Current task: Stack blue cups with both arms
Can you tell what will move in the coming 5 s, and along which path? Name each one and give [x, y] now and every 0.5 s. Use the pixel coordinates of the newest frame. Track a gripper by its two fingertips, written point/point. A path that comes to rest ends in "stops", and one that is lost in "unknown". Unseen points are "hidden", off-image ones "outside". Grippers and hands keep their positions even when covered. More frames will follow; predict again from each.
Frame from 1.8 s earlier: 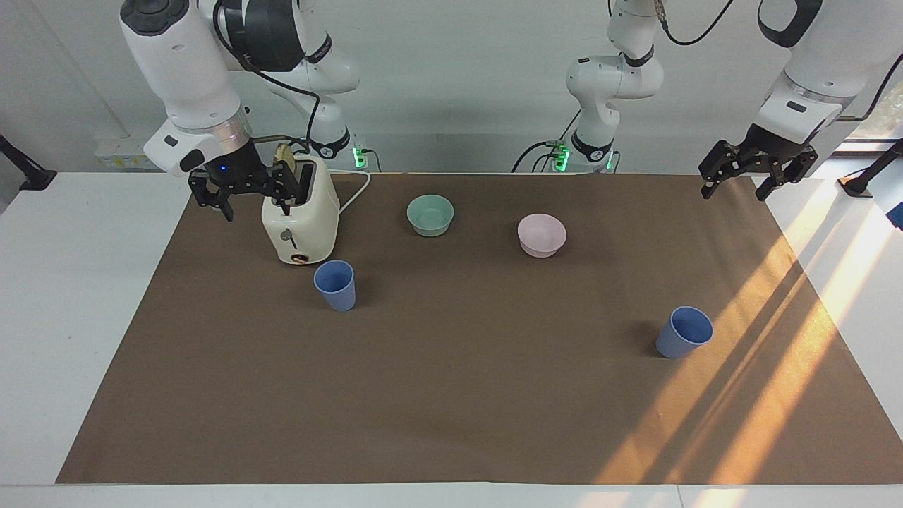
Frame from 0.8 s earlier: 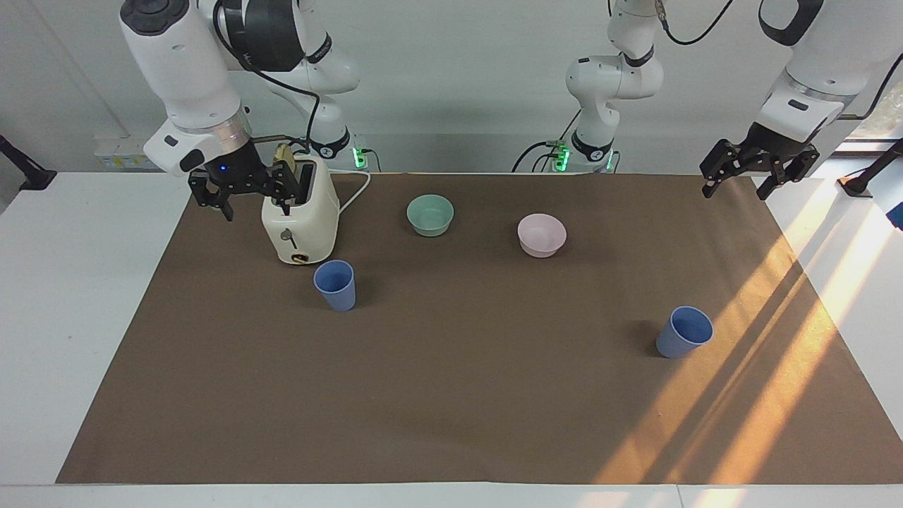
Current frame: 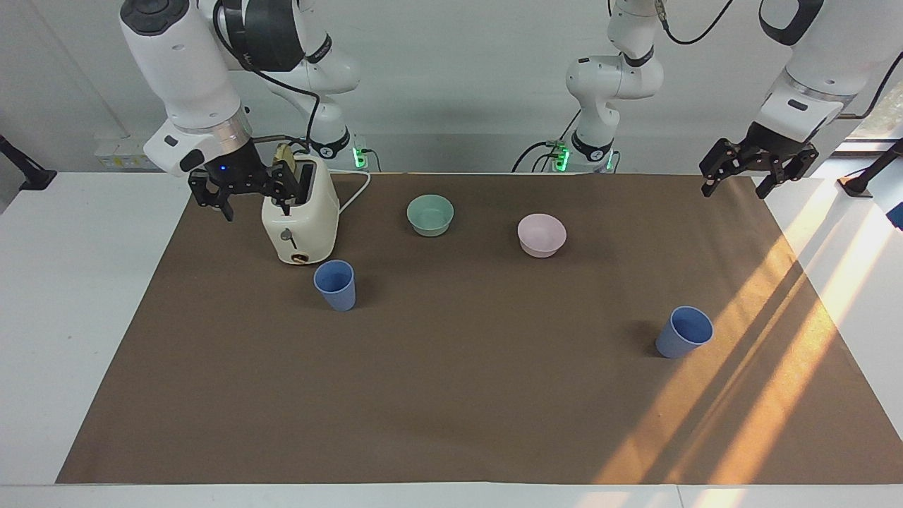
robot's left gripper: [709, 192]/[760, 193] [709, 192]/[760, 193] [709, 192]/[760, 193] [713, 192]/[764, 193] [713, 192]/[764, 193] [713, 191]/[764, 193] [729, 191]/[780, 193] [726, 231]/[777, 234] [704, 277]/[751, 281] [687, 303]/[730, 308] [686, 324]/[725, 328]

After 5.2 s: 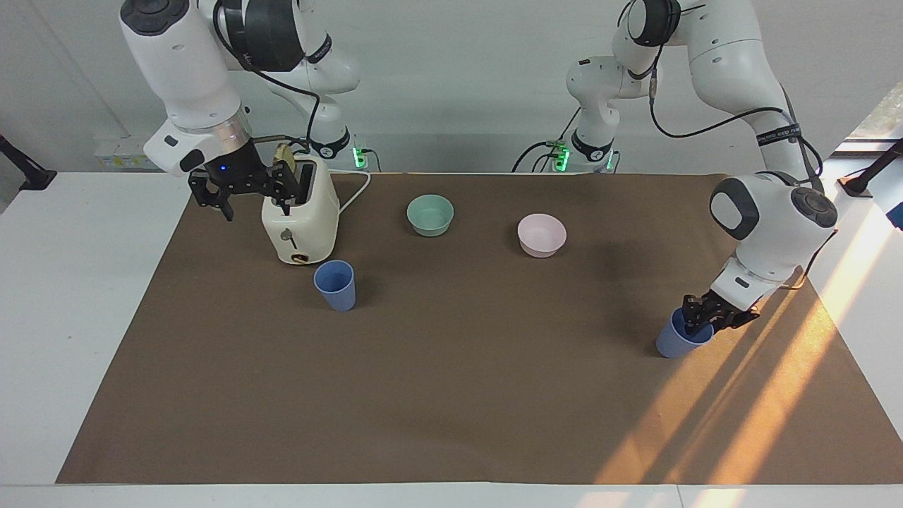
blue cup: [684, 332] [679, 329] [614, 310] [525, 296] [497, 291] stops
robot's left gripper: [690, 332]/[712, 334] [698, 333]/[700, 333] [625, 313]/[626, 314] [527, 299]/[529, 299] [504, 291]/[516, 293] [503, 287]/[543, 291] [607, 256]/[653, 261] [694, 213]/[746, 219] [704, 204]/[758, 209] stops
robot's right gripper: [233, 216]/[285, 211] [233, 216]/[285, 211] [233, 216]/[285, 211] [233, 216]/[285, 211] [233, 216]/[284, 211] [235, 225]/[286, 220] [272, 258]/[316, 252] [284, 263]/[325, 257] [292, 275]/[332, 269] [306, 277]/[323, 274] [325, 274]/[328, 274]

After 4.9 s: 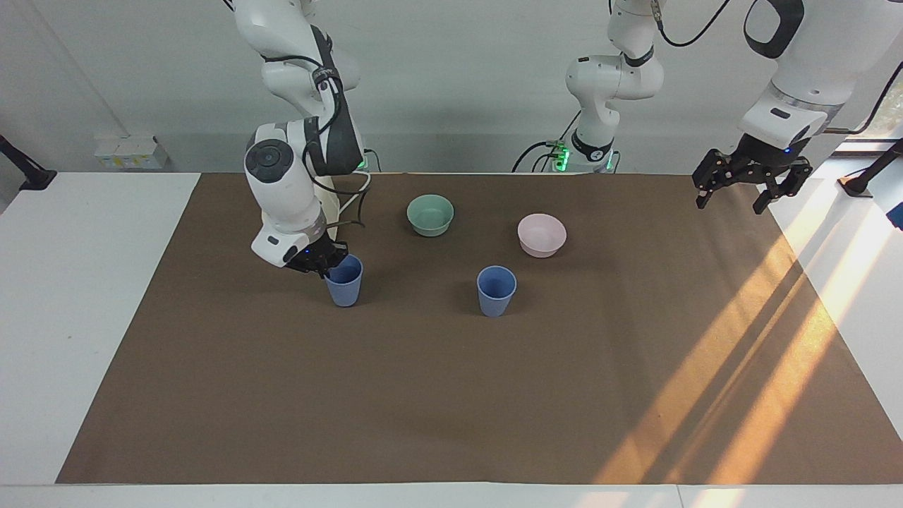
blue cup: [343, 279] [370, 263] [412, 257] [494, 235] [501, 260] [502, 266] [501, 272] [497, 285] stops
robot's right gripper: [324, 275]/[326, 275] [351, 253]/[353, 253] [439, 237]/[442, 237] [475, 224]/[477, 224] [480, 250]/[483, 249] [482, 257]/[484, 257] [465, 258]/[494, 257] [378, 241]/[425, 240] [272, 196]/[325, 191] [217, 191]/[271, 186] [237, 199]/[288, 196]

